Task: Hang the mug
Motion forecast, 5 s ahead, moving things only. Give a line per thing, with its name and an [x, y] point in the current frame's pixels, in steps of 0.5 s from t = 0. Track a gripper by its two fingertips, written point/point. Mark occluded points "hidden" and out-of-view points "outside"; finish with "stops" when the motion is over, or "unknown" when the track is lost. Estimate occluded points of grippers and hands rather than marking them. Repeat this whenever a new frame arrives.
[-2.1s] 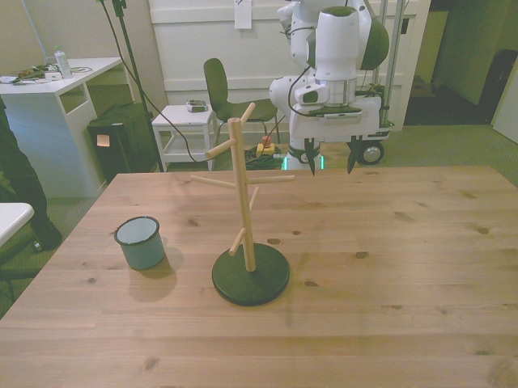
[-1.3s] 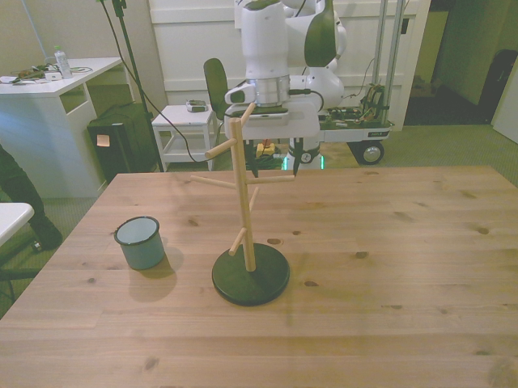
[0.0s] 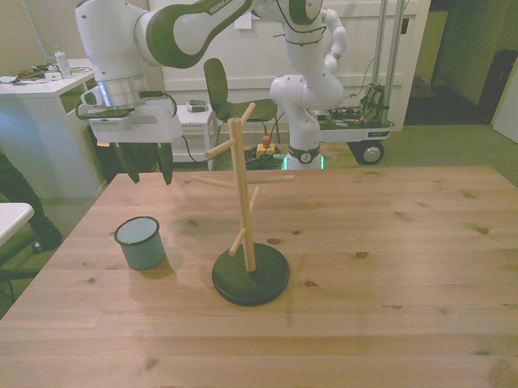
blue enamel mug: [141, 243] [141, 243] [141, 243] [141, 243] [141, 243] [142, 246] [144, 249] [148, 251] [154, 251] [158, 248] [155, 236]
gripper: [143, 180]/[173, 181] [111, 187]/[140, 189] [105, 207]/[136, 208] [112, 222]/[144, 223] [118, 233]/[150, 234] [120, 245]/[153, 247] [122, 255]/[156, 258] [128, 256]/[160, 258] [139, 252]/[153, 253] [150, 247]/[152, 247] [147, 236]/[147, 236]

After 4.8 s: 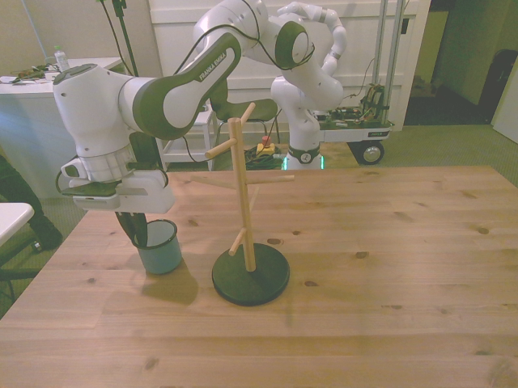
blue enamel mug: [158, 247] [151, 221] [143, 190] [137, 174] [137, 171] [141, 171] [145, 171] [153, 173] [156, 174] [162, 182] [193, 182]
gripper: [150, 245]/[150, 245] [142, 216]/[142, 216] [135, 190]/[135, 190] [127, 171]/[127, 171] [128, 166]/[128, 166] [126, 163]/[126, 163] [133, 167]/[133, 167] [145, 171]/[145, 171] [148, 172]/[148, 172] [155, 180]/[155, 180] [184, 179]/[184, 179]

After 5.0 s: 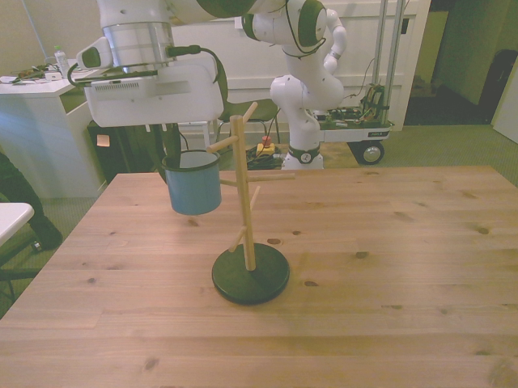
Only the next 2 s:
blue enamel mug: [193, 182] [204, 180] [213, 190] [219, 203] [215, 205]
gripper: [184, 179]/[184, 179] [195, 177]/[195, 177] [184, 178]/[189, 178] [169, 178]/[192, 178] [135, 161]/[169, 162]

